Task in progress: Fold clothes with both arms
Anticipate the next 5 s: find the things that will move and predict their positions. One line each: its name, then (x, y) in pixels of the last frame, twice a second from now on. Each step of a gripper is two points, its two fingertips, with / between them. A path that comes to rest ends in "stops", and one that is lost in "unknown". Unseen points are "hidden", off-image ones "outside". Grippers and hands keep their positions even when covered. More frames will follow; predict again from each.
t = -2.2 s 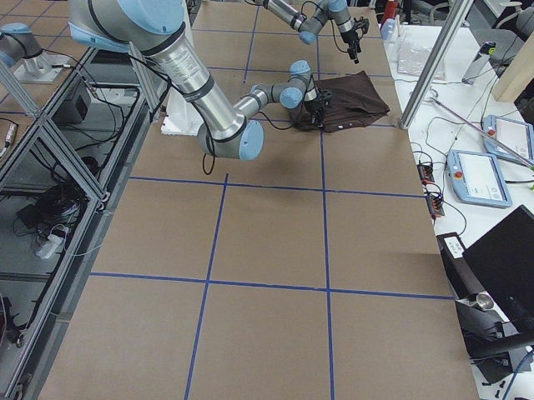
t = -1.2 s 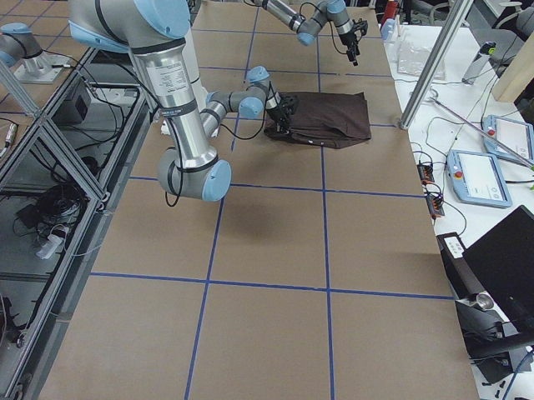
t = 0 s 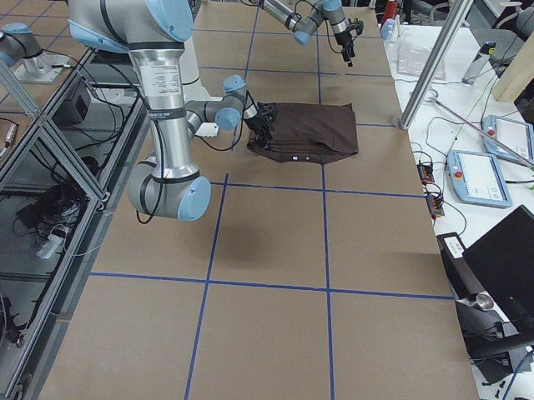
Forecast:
robot's left gripper: (353, 58)/(350, 67) (346, 58)/(343, 66) (342, 58)/(340, 65) (341, 57)/(339, 65) (341, 57)/(338, 65) (341, 57)/(338, 65) (341, 57)/(338, 65) (341, 58)/(338, 65) (340, 58)/(338, 66) (340, 59)/(338, 66) (318, 68)/(317, 72)
robot's right gripper: (271, 140)/(269, 149) (258, 128)/(259, 142) (254, 133)/(256, 139) (257, 133)/(258, 137) (257, 135)/(258, 138) (256, 136)/(257, 138) (259, 136)/(259, 136) (258, 145)/(258, 146) (254, 150)/(254, 150) (254, 140)/(254, 148) (263, 124)/(262, 142)

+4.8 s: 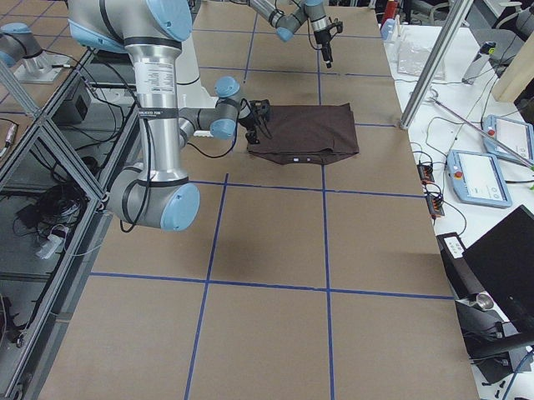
robot's left gripper: (329, 64)/(328, 69) (290, 79)/(292, 81) (265, 96)/(268, 97) (254, 103)/(258, 104) (252, 105)/(255, 106) stops
robot's right gripper: (259, 126)/(259, 143) (271, 123)/(268, 142) (275, 124)/(271, 143) (275, 124)/(271, 143) (275, 123)/(271, 142) (275, 123)/(271, 142) (275, 123)/(272, 142) (275, 125)/(271, 143) (276, 129)/(268, 144) (269, 135)/(261, 149) (266, 141)/(258, 153)

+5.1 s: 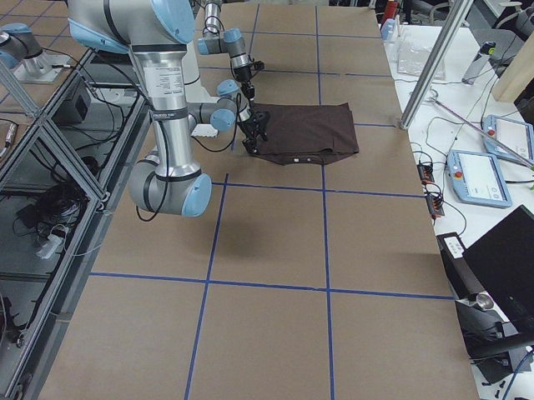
dark brown shirt: (304, 133) (304, 133) (304, 133) (303, 132) (300, 129) (297, 125) (290, 121) (270, 113) (276, 117) (279, 119) (281, 120)
robot's left gripper: (253, 107)/(253, 107) (252, 107)/(252, 107) (252, 107)/(252, 107) (252, 107)/(252, 107) (252, 106)/(252, 106) (251, 102)/(252, 102) (246, 79)/(247, 79) (241, 60)/(241, 60) (265, 68)/(265, 68) (287, 76)/(288, 76) (296, 86)/(297, 86)
robot's right gripper: (266, 142)/(258, 154) (266, 143)/(259, 155) (266, 145)/(260, 157) (265, 147)/(260, 155) (264, 147)/(263, 148) (263, 144)/(263, 144) (258, 126)/(258, 126) (239, 110)/(239, 111) (261, 112)/(261, 113) (287, 123)/(287, 124) (296, 131)/(296, 132)

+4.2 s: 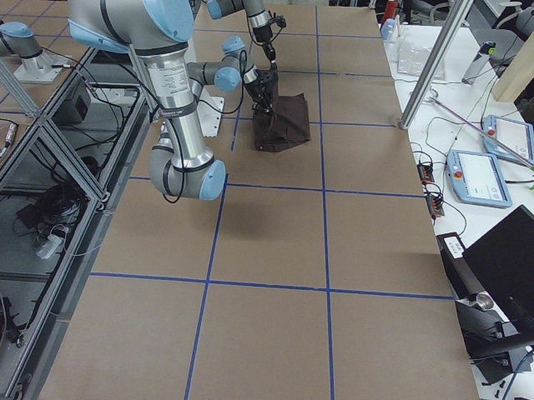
robot's left gripper: (274, 69)/(274, 69) (292, 80)/(292, 80) (297, 87)/(297, 87) (297, 81)/(299, 87) (299, 75)/(300, 82) stops
robot's right gripper: (271, 114)/(270, 115) (292, 127)/(292, 128) (297, 132)/(296, 133) (296, 119)/(293, 126) (282, 110)/(279, 124) (280, 119)/(279, 131) (285, 123)/(284, 134) (307, 129)/(305, 139) (332, 126)/(330, 137) (318, 116)/(317, 128) (289, 119)/(289, 131)

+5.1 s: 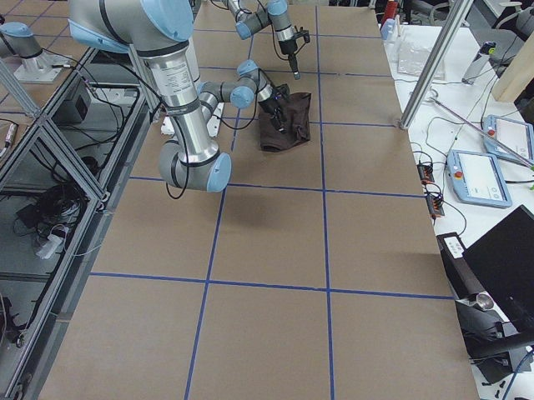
robot's left gripper: (296, 73)/(297, 80) (296, 73)/(297, 80) (295, 73)/(297, 80) (295, 73)/(296, 80) (296, 79)/(297, 87) (300, 89)/(301, 98) (304, 92)/(305, 103) (316, 80)/(316, 92) (322, 72)/(321, 83) (315, 59)/(313, 68) (316, 21)/(311, 31)
robot's right gripper: (286, 122)/(285, 133) (288, 130)/(288, 140) (299, 134)/(299, 144) (325, 138)/(325, 147) (337, 123)/(337, 136) (332, 111)/(334, 124) (331, 112)/(332, 125) (330, 115)/(331, 128) (329, 117)/(330, 130) (328, 124)/(331, 138) (322, 156)/(329, 173)

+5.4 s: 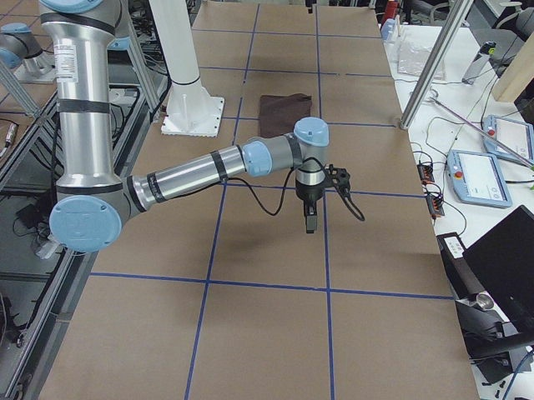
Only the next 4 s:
robot's left gripper: (314, 5)/(310, 14) outside/(304, 1) outside/(291, 2) outside/(285, 1) outside outside stops
robot's right gripper: (307, 209)/(310, 231) (290, 238)/(287, 265) (270, 251)/(266, 279) (262, 254)/(260, 283) stops

